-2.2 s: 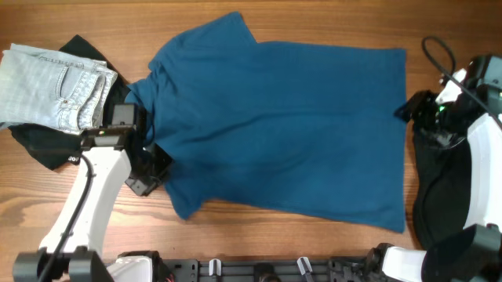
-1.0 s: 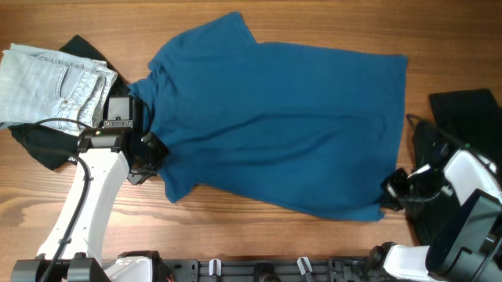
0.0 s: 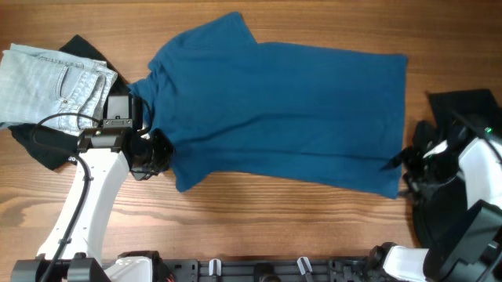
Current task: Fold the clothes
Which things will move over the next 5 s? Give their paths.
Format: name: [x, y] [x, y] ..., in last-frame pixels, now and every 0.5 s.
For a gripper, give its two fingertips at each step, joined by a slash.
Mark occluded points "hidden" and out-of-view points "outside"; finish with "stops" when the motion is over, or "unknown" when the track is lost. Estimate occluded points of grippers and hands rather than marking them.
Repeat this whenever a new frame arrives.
robot's left gripper: [168, 158]/[168, 158] [167, 156]/[167, 156] [167, 156]/[167, 156] [164, 182]/[178, 172] [180, 205]/[198, 191] [194, 215]/[195, 215] [180, 159]/[194, 152] [165, 162]/[182, 156] [173, 167]/[173, 167] [141, 184]/[141, 184] [151, 163]/[151, 163]
robot's right gripper: [380, 170]/[395, 192] [370, 177]/[378, 194] [371, 176]/[371, 176] [385, 166]/[385, 167] [386, 163]/[386, 164] [400, 161]/[400, 161] [402, 162]/[402, 162] [404, 162]/[404, 162] [406, 163]/[407, 164] [404, 178]/[404, 179] [404, 170]/[404, 170]

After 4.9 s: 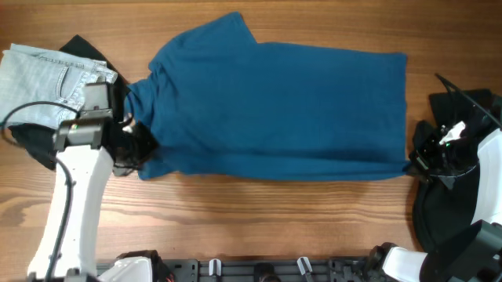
robot's left gripper: [148, 153]/[148, 153] [150, 175]/[169, 162] [178, 183]/[192, 174] [176, 186]/[176, 186] [178, 131]/[178, 131] [175, 136]/[189, 129] [198, 142]/[203, 140] [203, 142]/[211, 139] [188, 145]/[205, 142] [208, 150]/[208, 150] [234, 121]/[235, 121]
robot's right gripper: [403, 170]/[404, 170] [405, 168]/[405, 168] [407, 166]/[407, 166] [404, 173]/[404, 173] [407, 156]/[407, 156] [397, 148]/[397, 149] stops

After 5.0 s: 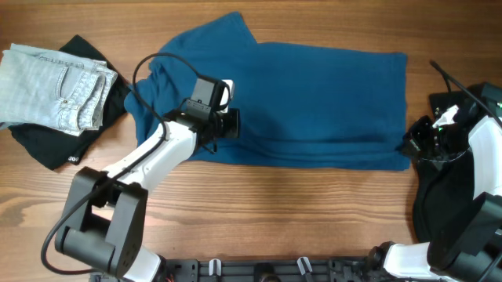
blue t-shirt: [271, 101] [271, 101] [271, 101] [271, 102] [271, 101] [269, 99] [269, 98] [269, 98] [269, 98] [268, 102] [266, 119]
robot's left gripper: [234, 121]/[235, 121] [188, 135]/[202, 133] [186, 149]/[194, 147] [169, 137]/[169, 137] [129, 132]/[129, 132] [149, 115]/[149, 115] [139, 112]/[157, 104] [147, 149]/[169, 140] [150, 136]/[152, 135] [153, 139]/[153, 138] [131, 166]/[135, 163]
robot's right gripper: [397, 148]/[397, 149] [397, 149]/[397, 149] [397, 149]/[397, 149] [399, 160]/[399, 160] [391, 164]/[391, 165] [392, 129]/[392, 129] [390, 112]/[401, 129] [383, 141]/[400, 163] [379, 146]/[397, 168] [384, 156]/[386, 159] [383, 178]/[394, 193]

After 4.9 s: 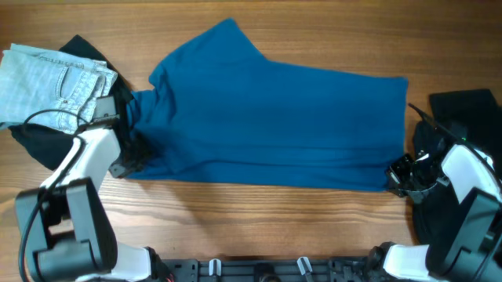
robot's left gripper: [137, 164]/[137, 164] [149, 158]/[160, 151] [176, 170]/[178, 169] [186, 135]/[186, 135] [186, 135]/[202, 130] [191, 140]/[201, 138] [183, 131]/[198, 127] [198, 126]/[198, 126] [199, 109]/[203, 108] [220, 146]/[220, 146] [224, 151]/[226, 151]
robot's right gripper: [385, 185]/[386, 187] [386, 152]/[398, 168] [384, 148]/[396, 164] [384, 147]/[396, 164] [384, 146]/[397, 164] [384, 146]/[397, 164] [384, 146]/[397, 164] [384, 146]/[397, 164] [384, 146]/[397, 163] [362, 172]/[362, 172] [357, 135]/[357, 136]

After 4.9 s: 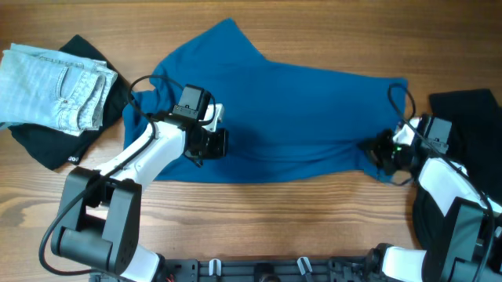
blue t-shirt: [262, 116] [264, 119] [264, 119] [264, 119] [265, 121] [268, 125] [271, 129] [271, 129] [271, 129] [253, 139] [239, 146]
robot's left gripper: [225, 151]/[225, 151] [224, 153]/[225, 153] [233, 150]/[238, 150] [232, 149]/[240, 150] [213, 147]/[216, 147] [158, 152]/[173, 144] [160, 153]/[171, 147] [151, 130]/[170, 123] [156, 163]/[156, 163] [127, 180]/[135, 175] [125, 130]/[138, 122]
robot's right gripper: [358, 145]/[358, 145] [348, 155]/[350, 158] [355, 156]/[358, 159] [359, 122]/[366, 134] [372, 132]/[381, 145] [370, 178]/[381, 193] [389, 187]/[403, 206] [405, 121]/[419, 140] [404, 120]/[418, 140] [391, 94]/[412, 109] [371, 128]/[371, 129]

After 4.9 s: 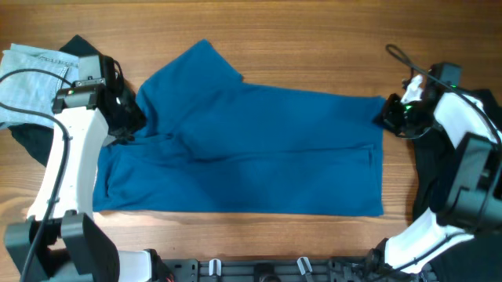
blue t-shirt: [238, 146] [239, 146] [240, 146] [241, 146] [241, 146] [241, 147] [245, 154] [247, 160] [248, 162] stops
robot's left gripper: [125, 132]/[137, 124] [134, 124]/[148, 116] [146, 91]/[168, 83] [156, 80]/[180, 75] [174, 61]/[194, 59] [192, 66]/[193, 66] [173, 67]/[173, 67] [154, 112]/[172, 110] [163, 106]/[163, 106] [126, 134]/[143, 130] [172, 121]/[191, 120]
robot's right gripper: [372, 121]/[372, 121] [382, 101]/[392, 107] [389, 96]/[402, 104] [372, 102]/[372, 102] [381, 102]/[381, 103] [381, 103]/[381, 103] [385, 104]/[385, 104] [386, 111]/[402, 119] stops

